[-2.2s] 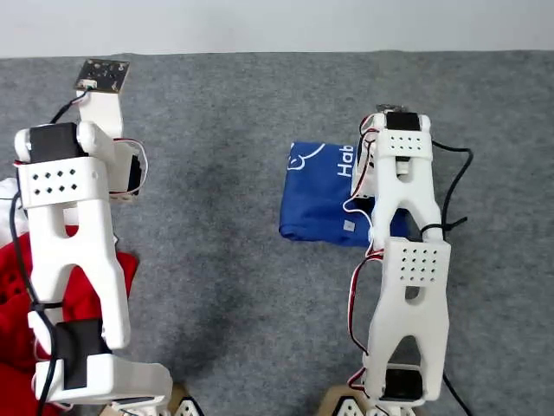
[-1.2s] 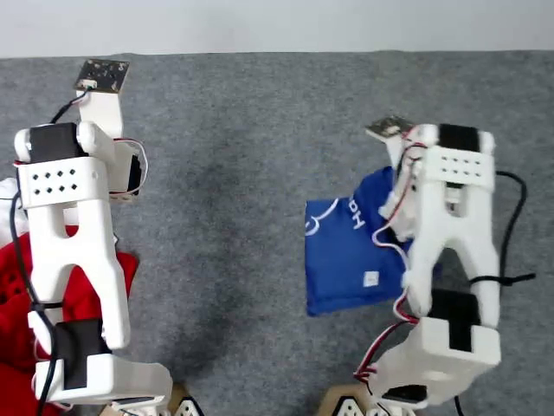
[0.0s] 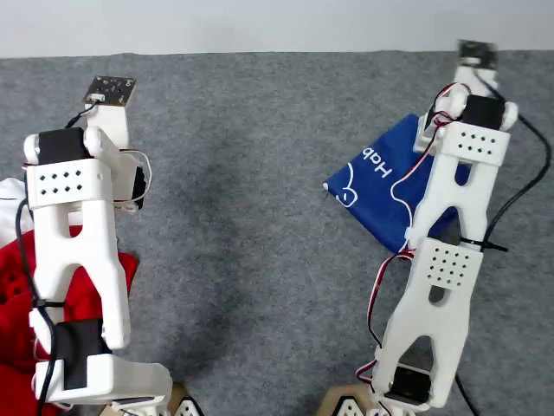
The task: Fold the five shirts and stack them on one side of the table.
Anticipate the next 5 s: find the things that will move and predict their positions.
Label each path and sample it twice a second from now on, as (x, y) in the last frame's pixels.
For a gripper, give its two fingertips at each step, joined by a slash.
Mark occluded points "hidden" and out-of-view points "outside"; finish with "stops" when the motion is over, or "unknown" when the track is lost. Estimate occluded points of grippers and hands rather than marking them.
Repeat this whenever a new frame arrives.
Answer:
folded blue shirt: (407, 185) (407, 185) (407, 185) (426, 196) (458, 214) (490, 232) (510, 246) stops
left gripper: (127, 199)/(138, 203) (127, 199)/(138, 203) (127, 199)/(138, 203) (132, 199)/(142, 203) (139, 199)/(149, 203) (146, 199)/(156, 203) (150, 198)/(160, 203) (136, 200)/(146, 204) (114, 203)/(125, 205) (114, 203)/(125, 205) (80, 228)/(95, 230)
right gripper: (435, 152)/(454, 154) (411, 172)/(433, 175) (398, 186)/(416, 189) (419, 201)/(434, 202) (466, 217)/(478, 219) (513, 233)/(522, 236) (537, 246)/(548, 249) outside (473, 233)/(492, 239) (475, 228)/(493, 233) (467, 236)/(485, 241)

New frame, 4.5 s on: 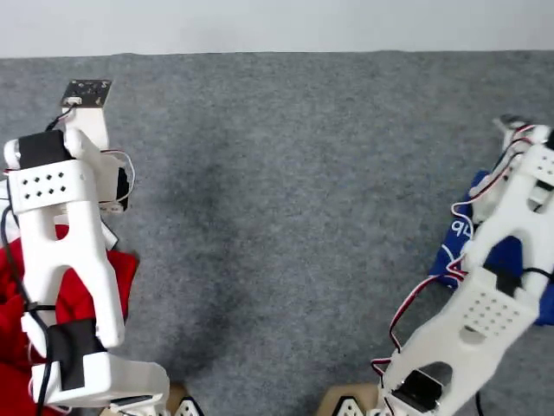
red shirt: (56, 314) (56, 314) (57, 313) (66, 285) (137, 201) (223, 207) (225, 214) (221, 212) (228, 214) (238, 217) (246, 218)
left gripper: (114, 203)/(125, 205) (74, 231)/(92, 234) (24, 272)/(52, 275) (49, 256)/(63, 261) (128, 173)/(136, 177) (204, 173)/(213, 178) (178, 180)/(188, 185) (164, 181)/(174, 187) (151, 180)/(165, 186) (131, 179)/(152, 184) (113, 180)/(138, 184)
right gripper: (475, 228)/(493, 233) (464, 239)/(481, 244) (424, 273)/(441, 275) (423, 273)/(441, 275) (425, 270)/(443, 272) (414, 257)/(433, 257) (327, 239)/(346, 231) (246, 222)/(261, 213) (258, 207)/(273, 199) (306, 192)/(324, 184) (330, 193)/(350, 185)

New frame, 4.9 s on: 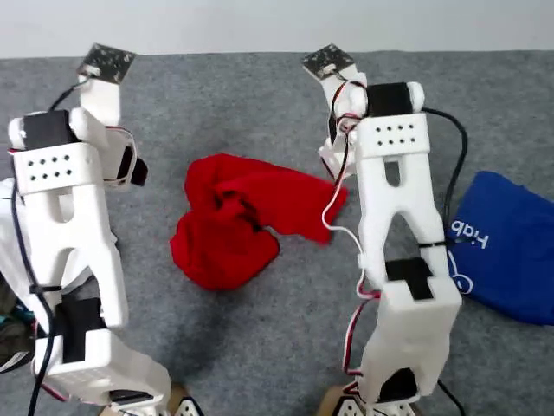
red shirt: (246, 218) (245, 218) (244, 218) (243, 219) (242, 220) (245, 218) (270, 209) (305, 201) (305, 198) (303, 194) (300, 189)
left gripper: (117, 178)/(142, 182) (102, 186)/(126, 189) (88, 193)/(110, 195) (83, 194)/(105, 196) (83, 194)/(105, 195) (91, 192)/(113, 194) (144, 193)/(167, 199) (233, 211)/(252, 225) (253, 214)/(272, 229) (211, 177)/(235, 187) (168, 141)/(197, 146)
right gripper: (341, 180)/(361, 173) (299, 227)/(318, 217) (266, 265)/(284, 252) (272, 254)/(288, 243) (282, 239)/(294, 231) (309, 214)/(318, 209) (369, 177)/(378, 173) (413, 158)/(422, 153) (414, 158)/(423, 153) stops

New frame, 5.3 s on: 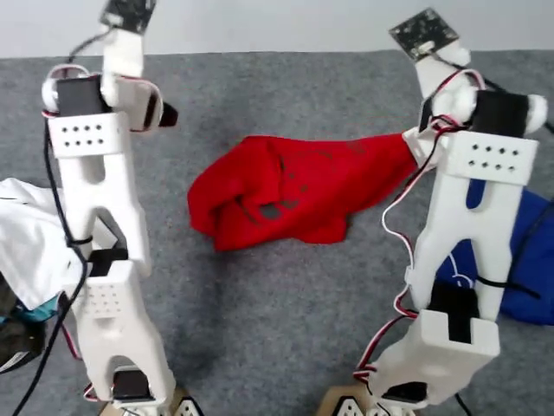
red shirt: (299, 186) (307, 185) (307, 186) (316, 184) (313, 178) (312, 176) (312, 176) (310, 175) (312, 168) (311, 165) (327, 172)
left gripper: (143, 119)/(175, 120) (232, 156)/(255, 172) (292, 234)/(309, 256) (258, 206)/(276, 223) (259, 190)/(277, 206) (268, 204)/(286, 221) (273, 215)/(291, 231) (280, 215)/(290, 224) (266, 183)/(274, 189) (244, 157)/(252, 164) (168, 92)/(178, 97)
right gripper: (419, 158)/(428, 153) (441, 159)/(449, 155) (441, 166)/(450, 161) (440, 166)/(448, 161) (440, 166)/(448, 161) (440, 166)/(448, 161) (439, 166)/(448, 161) (431, 163)/(439, 159) (428, 163)/(437, 159) (433, 161)/(442, 156) (458, 145)/(468, 140)

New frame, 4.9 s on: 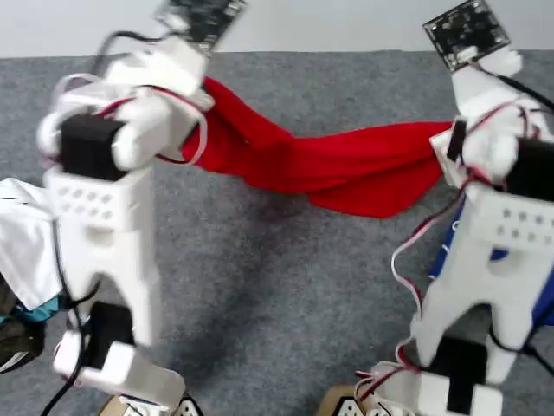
red shirt: (307, 158) (407, 227) (394, 225) (301, 212) (310, 210) (316, 207) (317, 204) (319, 201) (317, 202) (316, 203) (302, 180)
left gripper: (189, 114)/(197, 121) (87, 2)/(100, 2) (203, 137)/(222, 153) (97, 132)/(119, 139) (189, 197)/(211, 210) (249, 236)/(270, 253) (258, 237)/(278, 254) (267, 238)/(287, 255) (263, 237)/(278, 249) (259, 236)/(269, 243) (189, 152)/(202, 157)
right gripper: (451, 152)/(461, 146) (485, 117)/(499, 112) (458, 124)/(470, 118) (290, 117)/(302, 108) (348, 126)/(357, 120) (385, 133)/(393, 128) (392, 136)/(400, 131) (399, 139)/(407, 133) (400, 137)/(408, 132) (401, 136)/(408, 130) (445, 107)/(455, 101)

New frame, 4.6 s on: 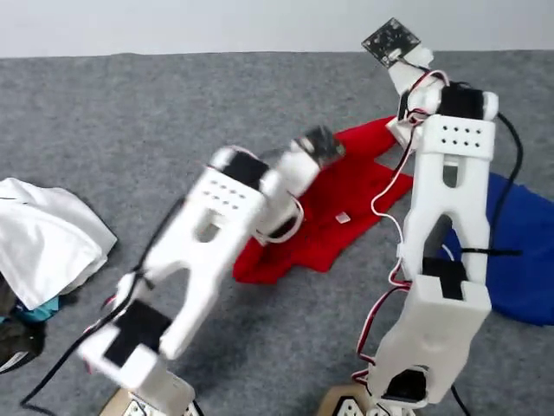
red shirt: (316, 204) (298, 174) (281, 145) (255, 188) (252, 216) (261, 223) (268, 198) (268, 188) (264, 202) (249, 160) (234, 117)
left gripper: (258, 236)/(267, 242) (172, 131)/(186, 136) (86, 25)/(105, 30) (28, 28)/(48, 44) (92, 44)/(106, 55) (160, 63)/(171, 70) (189, 47)/(199, 53) (187, 49)/(197, 55) (170, 96)/(179, 103) (123, 53)/(135, 61) (76, 10)/(92, 19)
right gripper: (401, 135)/(409, 130) (456, 100)/(466, 94) (511, 64)/(524, 58) (506, 124)/(524, 113) (448, 146)/(461, 138) (408, 144)/(418, 138) (391, 108)/(399, 103) (387, 101)/(396, 96) (390, 139)/(399, 134) (407, 118)/(417, 112) (424, 98)/(435, 91)

